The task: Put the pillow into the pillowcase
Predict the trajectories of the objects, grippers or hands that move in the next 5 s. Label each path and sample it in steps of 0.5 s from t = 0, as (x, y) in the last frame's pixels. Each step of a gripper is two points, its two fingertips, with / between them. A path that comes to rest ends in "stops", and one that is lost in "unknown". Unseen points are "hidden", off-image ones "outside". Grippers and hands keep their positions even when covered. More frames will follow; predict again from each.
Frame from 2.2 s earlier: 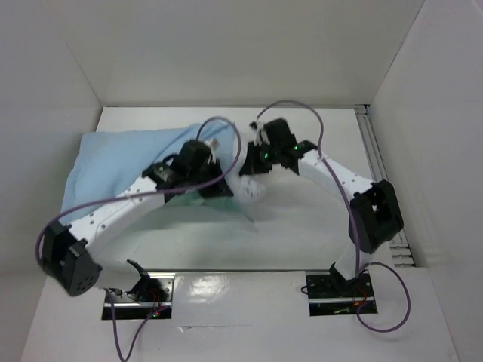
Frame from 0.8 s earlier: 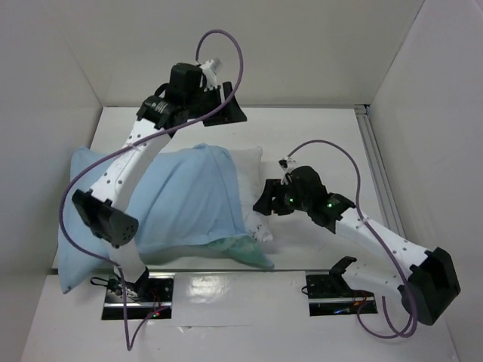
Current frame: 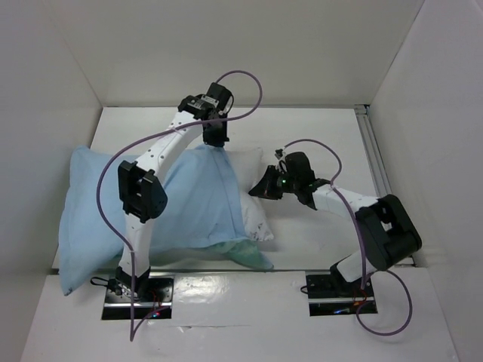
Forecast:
white pillow: (171, 199) (178, 187) (197, 170) (230, 148) (230, 148) (230, 148) (230, 147) (226, 145) (215, 141) (207, 138) (207, 143)
light blue pillowcase: (155, 206) (161, 192) (182, 170) (224, 138) (226, 139) (226, 139) (226, 139) (223, 138) (212, 136) (204, 136) (203, 141)
robot's left gripper: (222, 147)/(222, 147) (218, 134)/(218, 134) (282, 126)/(282, 126) (289, 154)/(289, 154) (237, 140)/(237, 141) (192, 226)/(209, 223) (209, 220)/(216, 218) (220, 202)/(220, 202) (251, 170)/(251, 170) (248, 197)/(253, 198) (238, 175)/(244, 179)
robot's right gripper: (249, 193)/(250, 194) (249, 197)/(249, 197) (251, 164)/(251, 164) (252, 191)/(252, 191) (270, 183)/(285, 187) (265, 201)/(281, 206) (256, 204)/(273, 209) (248, 187)/(248, 187) (244, 128)/(244, 128) (241, 176)/(241, 176) (256, 177)/(274, 180)

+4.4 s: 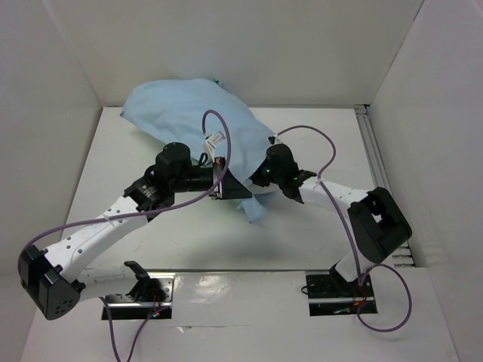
white pillow: (207, 137) (207, 142) (207, 146) (206, 143) (204, 135) (203, 133) (202, 131) (206, 132) (213, 135) (224, 137) (231, 142)
light blue pillowcase: (204, 135) (203, 140) (203, 144) (202, 145) (202, 143) (200, 144) (198, 144) (203, 145) (212, 147) (226, 150) (233, 151)
robot's left gripper: (252, 195)/(252, 195) (236, 177)/(245, 183) (253, 193)/(274, 208) (236, 186)/(253, 201) (239, 147)/(239, 147) (219, 136)/(219, 136) (224, 135)/(224, 135) (223, 135)/(223, 135) (230, 151)/(230, 151) (228, 167)/(228, 167) (234, 155)/(234, 155)
robot's right gripper: (241, 176)/(241, 176) (246, 179)/(263, 183) (301, 188)/(318, 198) (303, 201)/(318, 214) (296, 196)/(299, 198) (247, 160)/(255, 165) (224, 162)/(237, 170) (234, 167)/(234, 167) (268, 170)/(268, 170) (283, 189)/(283, 189) (280, 187)/(288, 193)

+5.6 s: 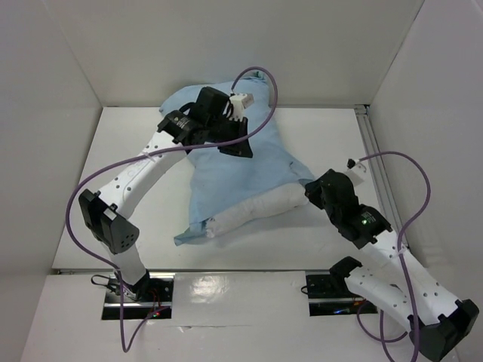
white pillow: (234, 154) (234, 154) (234, 154) (234, 154) (234, 153) (233, 146) (222, 139) (212, 143) (215, 151) (217, 152) (206, 156)
light blue pillowcase: (231, 149) (231, 149) (231, 149) (231, 149) (231, 149) (231, 150) (221, 150) (210, 151) (211, 153) (214, 153) (206, 161)
robot's left gripper: (253, 155)/(253, 155) (200, 161)/(224, 159) (186, 200)/(205, 193) (188, 231)/(205, 222) (201, 224)/(201, 224) (202, 217)/(202, 217) (200, 208)/(200, 208) (191, 207)/(205, 207) (172, 179)/(192, 171) (171, 147)/(186, 135) (180, 146)/(180, 146)
robot's right gripper: (306, 184)/(312, 188) (284, 178)/(303, 187) (280, 174)/(300, 182) (251, 212)/(271, 209) (222, 217)/(240, 215) (238, 188)/(238, 188) (234, 169)/(234, 169) (217, 184)/(217, 184) (249, 193)/(270, 193) (269, 197)/(285, 207) (271, 177)/(271, 177)

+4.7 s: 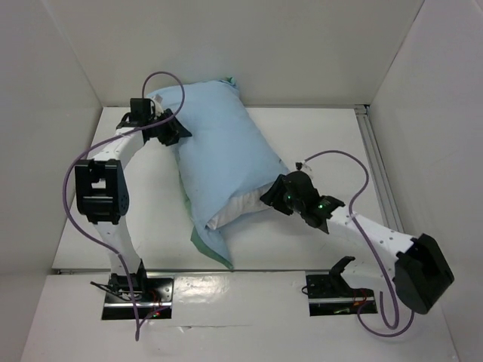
white pillow: (217, 152) (200, 158) (186, 165) (180, 165) (180, 165) (183, 148) (185, 152) (185, 150) (191, 147) (207, 142) (210, 139)
light blue pillowcase: (214, 153) (202, 165) (186, 170) (179, 168) (179, 167) (180, 157) (178, 160) (178, 158) (189, 156) (210, 152) (213, 151)
robot's left gripper: (184, 139)/(191, 134) (168, 154)/(172, 151) (179, 148)/(203, 145) (244, 160)/(269, 169) (248, 170)/(248, 170) (209, 127)/(209, 127) (216, 139)/(216, 139) (218, 134)/(218, 134) (208, 138)/(208, 138) (206, 142)/(206, 142) (206, 142)/(206, 142)
robot's right gripper: (262, 197)/(272, 203) (273, 157)/(273, 157) (265, 157)/(267, 158) (311, 152)/(330, 165) (317, 180)/(335, 194) (272, 175)/(280, 178) (230, 168)/(244, 173) (224, 163)/(241, 171) (255, 161)/(255, 161) (270, 149)/(270, 149) (273, 174)/(273, 174)

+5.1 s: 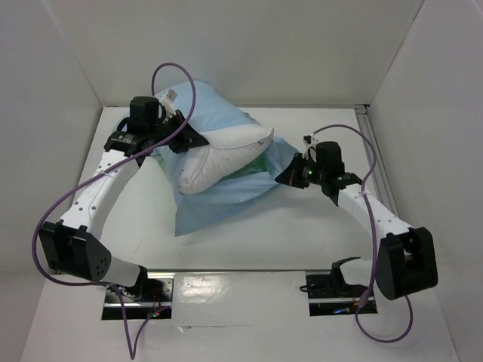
white pillow: (210, 139) (213, 146) (218, 151) (219, 152) (219, 152) (217, 150) (209, 152) (203, 153) (204, 154) (204, 154) (205, 145)
light blue pillowcase: (213, 151) (218, 155) (221, 158) (222, 160) (222, 159) (219, 156) (215, 159) (210, 161) (210, 161) (210, 161) (212, 153)
robot's left gripper: (206, 141)/(206, 141) (223, 154)/(224, 154) (250, 133)/(266, 139) (285, 161)/(295, 164) (279, 166)/(285, 167) (278, 164)/(282, 165) (273, 168)/(280, 168) (260, 165)/(272, 165) (216, 173)/(236, 178) (214, 206)/(233, 213) (235, 191)/(235, 191)
robot's right gripper: (276, 179)/(276, 179) (299, 152)/(299, 152) (298, 148)/(298, 148) (301, 152)/(301, 152) (306, 147)/(306, 147) (296, 131)/(296, 131) (291, 151)/(291, 151) (302, 157)/(316, 164) (279, 193)/(294, 200) (250, 220)/(261, 225) (258, 196)/(266, 201)

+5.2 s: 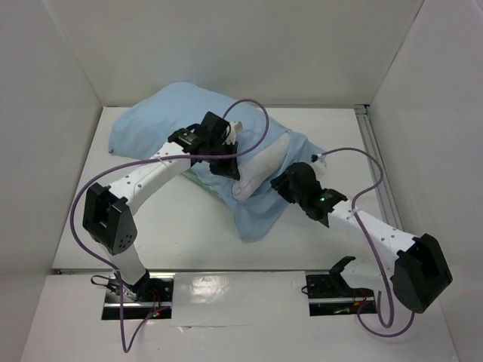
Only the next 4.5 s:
light blue pillowcase: (214, 149) (214, 146) (214, 146) (218, 144) (223, 146) (229, 154) (231, 152) stops
robot's left gripper: (238, 177)/(238, 177) (241, 172)/(241, 172) (243, 171)/(243, 171) (248, 171)/(248, 171) (253, 174)/(259, 172) (232, 141)/(236, 141) (140, 170)/(154, 153) (123, 175)/(131, 155) (125, 157)/(131, 139) (138, 141)/(138, 141)
robot's right gripper: (271, 181)/(278, 188) (264, 180)/(273, 188) (262, 179)/(262, 179) (254, 185)/(254, 185) (255, 176)/(255, 176) (254, 166)/(273, 165) (244, 194)/(266, 192) (242, 232)/(267, 229) (247, 217)/(272, 217) (263, 213)/(264, 213)

